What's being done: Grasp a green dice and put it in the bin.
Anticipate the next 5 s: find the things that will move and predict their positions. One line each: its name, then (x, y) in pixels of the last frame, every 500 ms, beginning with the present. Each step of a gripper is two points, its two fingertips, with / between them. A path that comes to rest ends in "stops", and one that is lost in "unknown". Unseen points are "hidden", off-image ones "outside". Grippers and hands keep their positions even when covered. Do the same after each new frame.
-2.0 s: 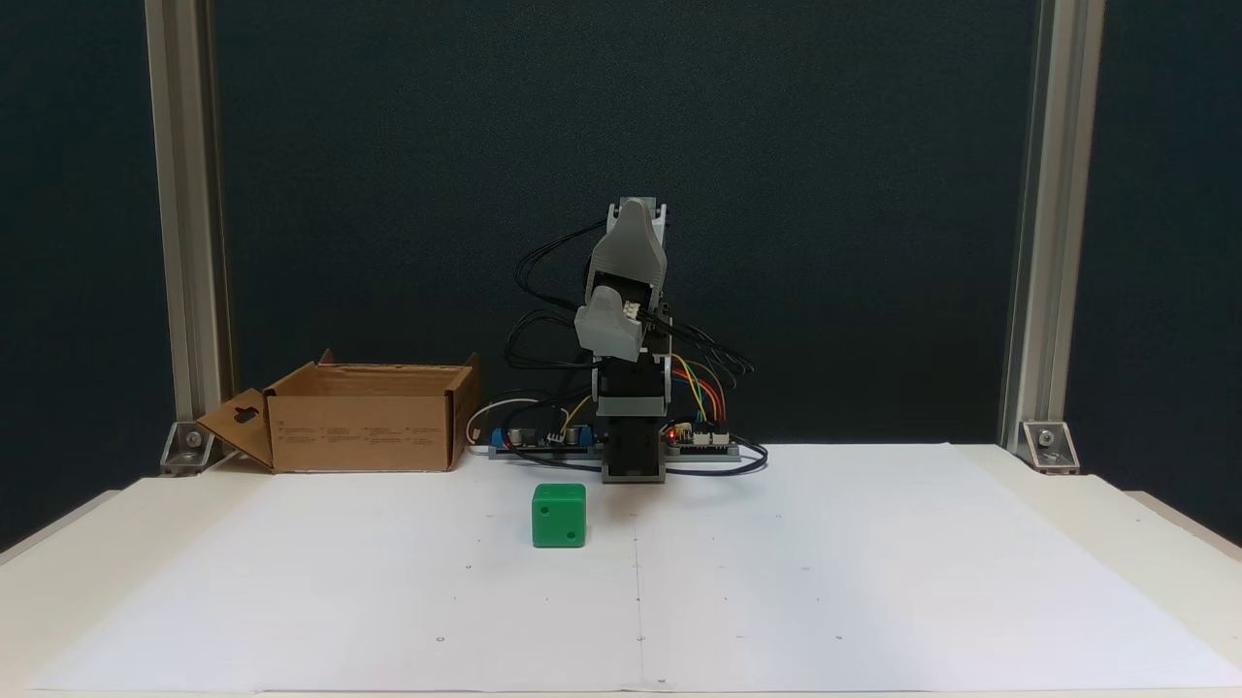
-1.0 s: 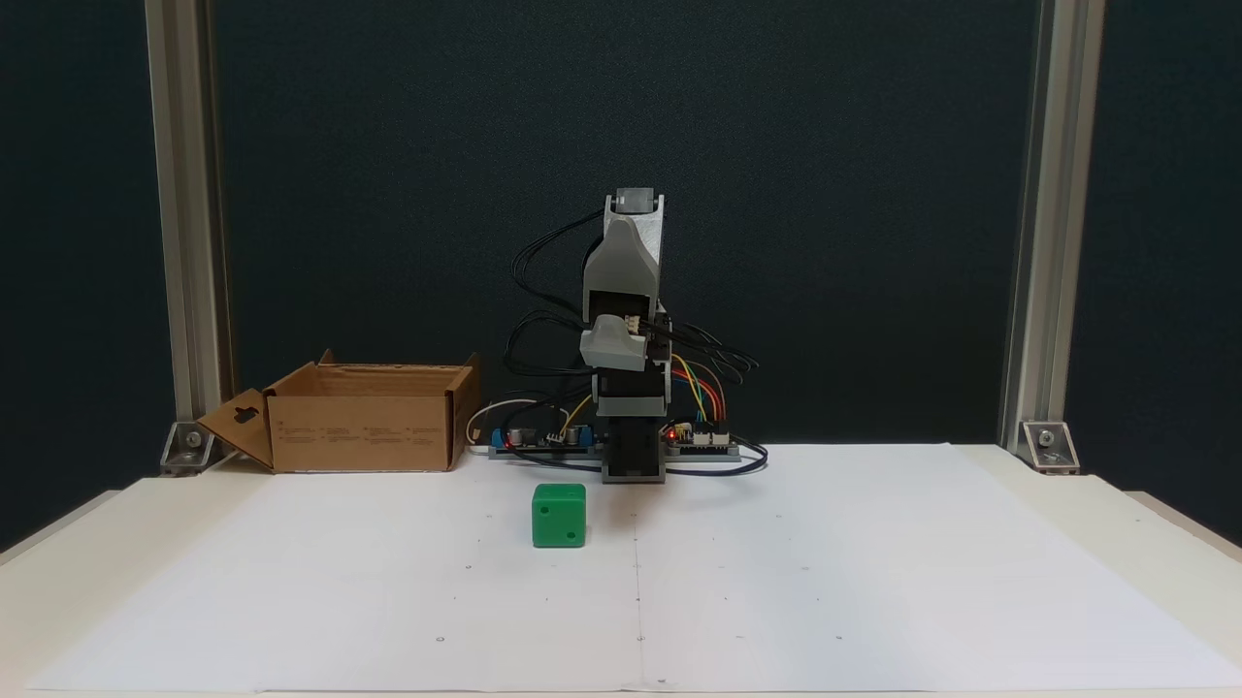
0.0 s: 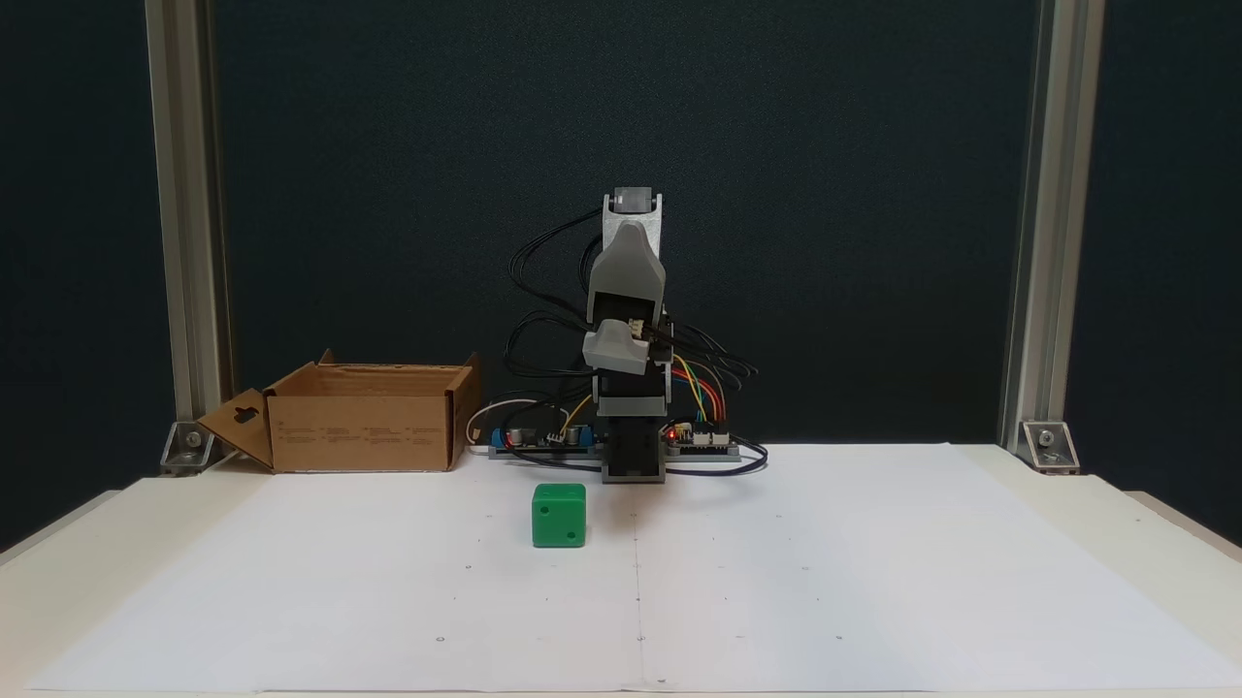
gripper: (639, 239)/(627, 318) (643, 258)/(630, 339) (642, 236)/(629, 326) (646, 207)/(646, 290) (652, 378)/(647, 382) (613, 392)/(617, 380) (584, 404)/(590, 388) (578, 410)/(586, 391) (583, 451)/(590, 425) (578, 477)/(586, 448) (564, 483)/(575, 452)

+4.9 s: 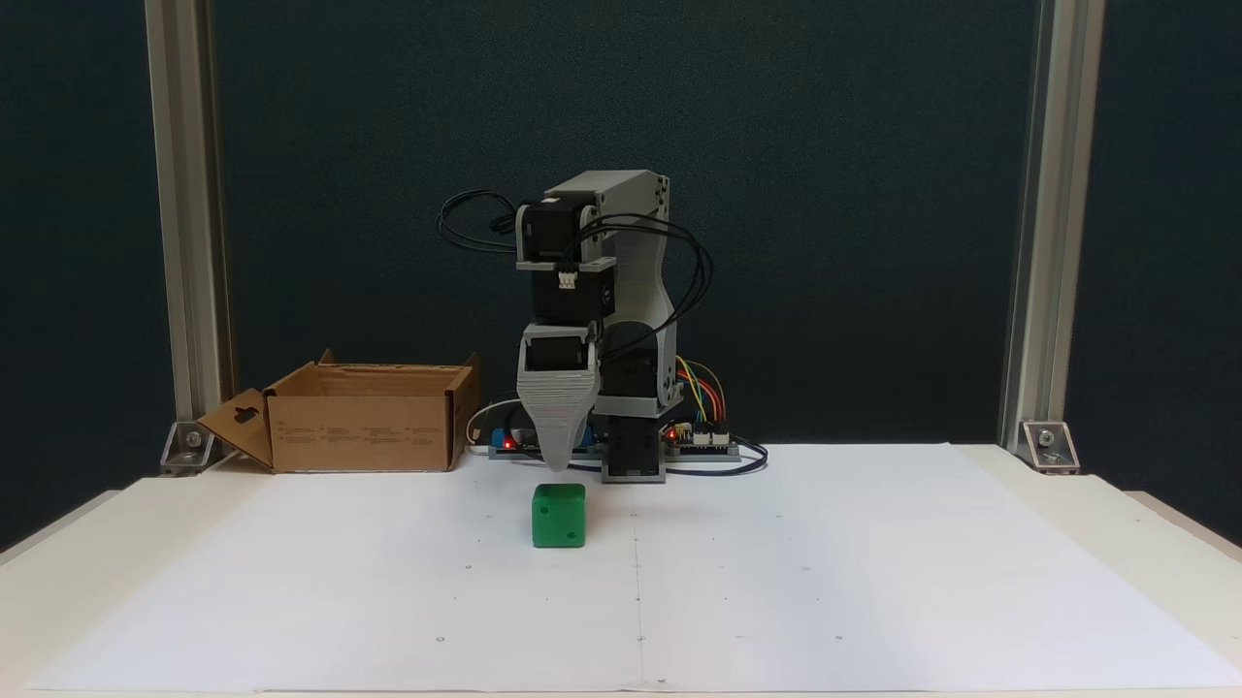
green dice: (559, 516) (559, 516) (559, 516) (559, 516) (559, 516) (552, 489) (515, 417) (449, 337) (390, 308) (386, 344) hidden
gripper: (568, 481)/(578, 450) (559, 492)/(570, 461) (558, 519)/(569, 484) (559, 556)/(570, 518) (561, 564)/(570, 531) (570, 553)/(575, 535) (525, 395)/(536, 394) (425, 324)/(453, 332) (349, 323)/(384, 329) (352, 372)/(384, 373) (315, 358)/(378, 366)

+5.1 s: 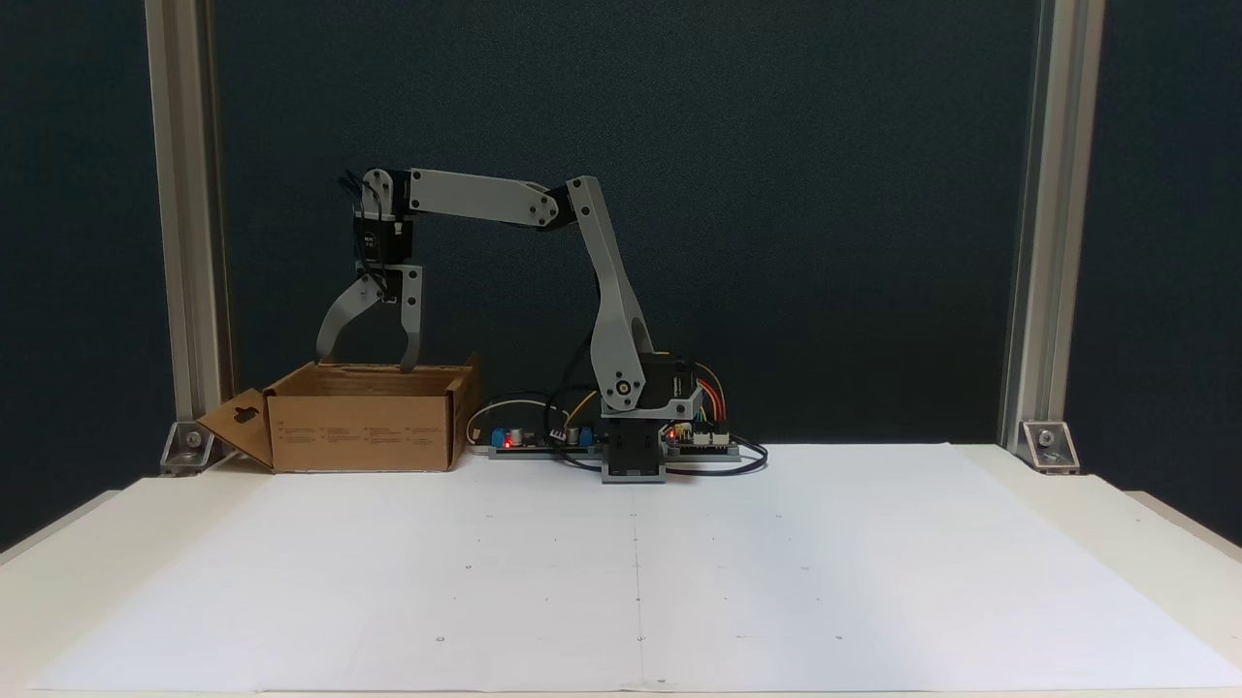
gripper: (312, 356)/(376, 365) (204, 209)/(267, 265) (363, 160)/(412, 243) (632, 327)/(633, 379) (594, 398)/(604, 449) (596, 252)/(601, 339) (612, 223)/(614, 315) (598, 290)/(601, 377) (609, 254)/(609, 342) (627, 204)/(627, 285) (628, 220)/(627, 300)

